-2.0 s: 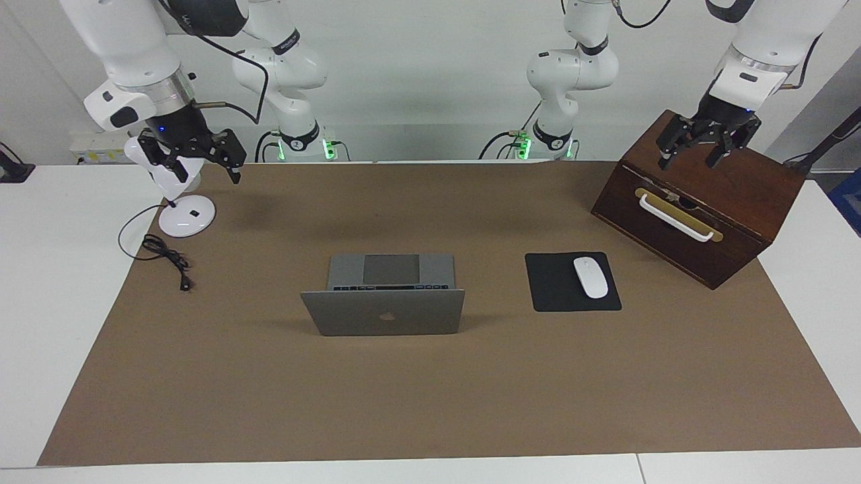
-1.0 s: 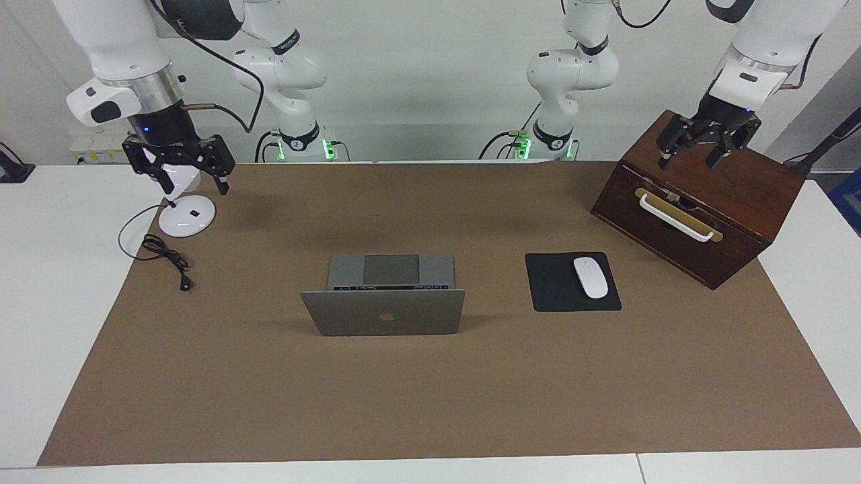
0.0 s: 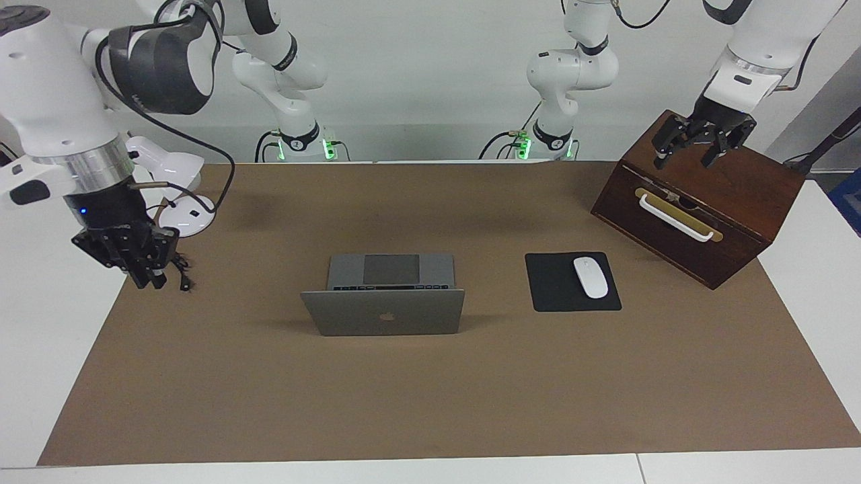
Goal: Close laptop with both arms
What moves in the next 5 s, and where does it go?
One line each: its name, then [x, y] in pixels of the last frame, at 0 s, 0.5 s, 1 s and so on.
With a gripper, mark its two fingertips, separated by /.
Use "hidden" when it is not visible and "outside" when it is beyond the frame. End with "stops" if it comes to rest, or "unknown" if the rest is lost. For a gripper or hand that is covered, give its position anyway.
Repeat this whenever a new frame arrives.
robot's left gripper: [662, 165]/[705, 163] [677, 172]/[700, 171] [686, 190]/[687, 190] [635, 208]/[635, 208] [567, 215]/[568, 215] [521, 221]/[521, 221] [478, 245]/[478, 245] [455, 256]/[456, 256] [448, 262]/[448, 262] stops
robot's right gripper: [144, 285]/[161, 285] [203, 346]/[204, 346] [312, 361]/[312, 361] [362, 343]/[362, 343] [375, 331]/[375, 331] [369, 333]/[370, 333] [366, 324]/[366, 324] [371, 319]/[372, 319] [368, 314]/[368, 314] [359, 305]/[359, 305] [356, 299]/[356, 299]

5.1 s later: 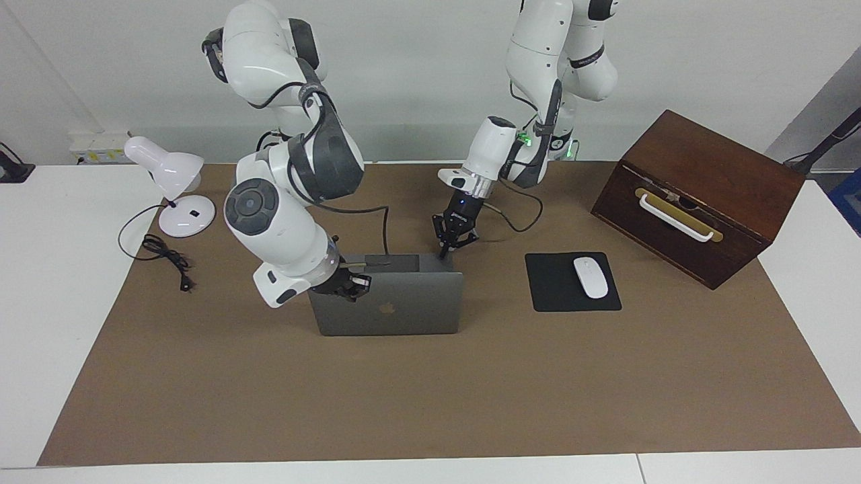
robot's left gripper: [442, 259]/[442, 259] [443, 257]/[443, 257] [443, 257]/[443, 257] [443, 257]/[443, 257] [443, 257]/[443, 257] [443, 257]/[443, 257] [443, 257]/[443, 257] [443, 257]/[443, 257] [451, 254]/[451, 255] [477, 211]/[478, 211] [520, 177]/[520, 177]
robot's right gripper: [353, 298]/[353, 298] [354, 286]/[355, 286] [367, 291]/[367, 291] [375, 296]/[376, 296] [376, 298]/[376, 298] [376, 298]/[376, 298] [353, 318]/[353, 318] [241, 362]/[268, 363] [146, 278]/[206, 278] [165, 224]/[219, 225] [169, 208]/[221, 211]

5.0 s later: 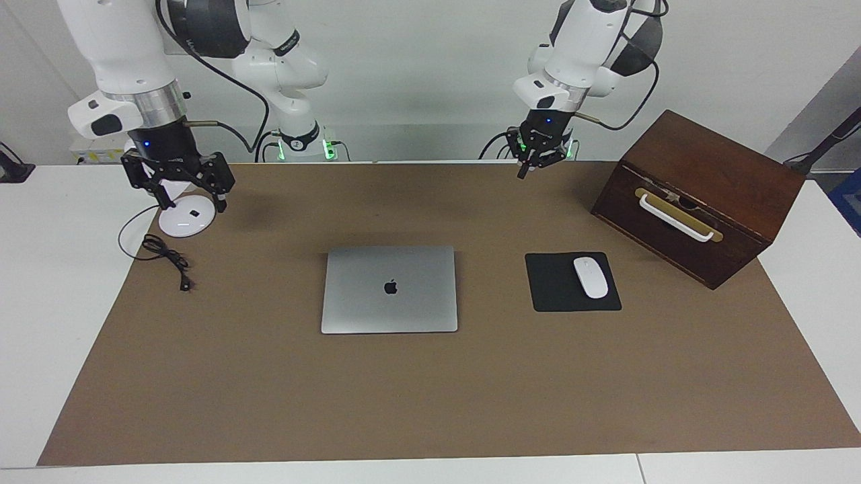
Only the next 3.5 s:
robot's left gripper: [522, 176]/[522, 177] [578, 164]/[580, 164] [624, 159]/[653, 161] [658, 155]/[701, 154] [681, 157]/[727, 153] [679, 172]/[724, 169] stops
robot's right gripper: [168, 207]/[220, 210] [166, 194]/[217, 198] [166, 192]/[218, 195] [167, 190]/[220, 192] stops

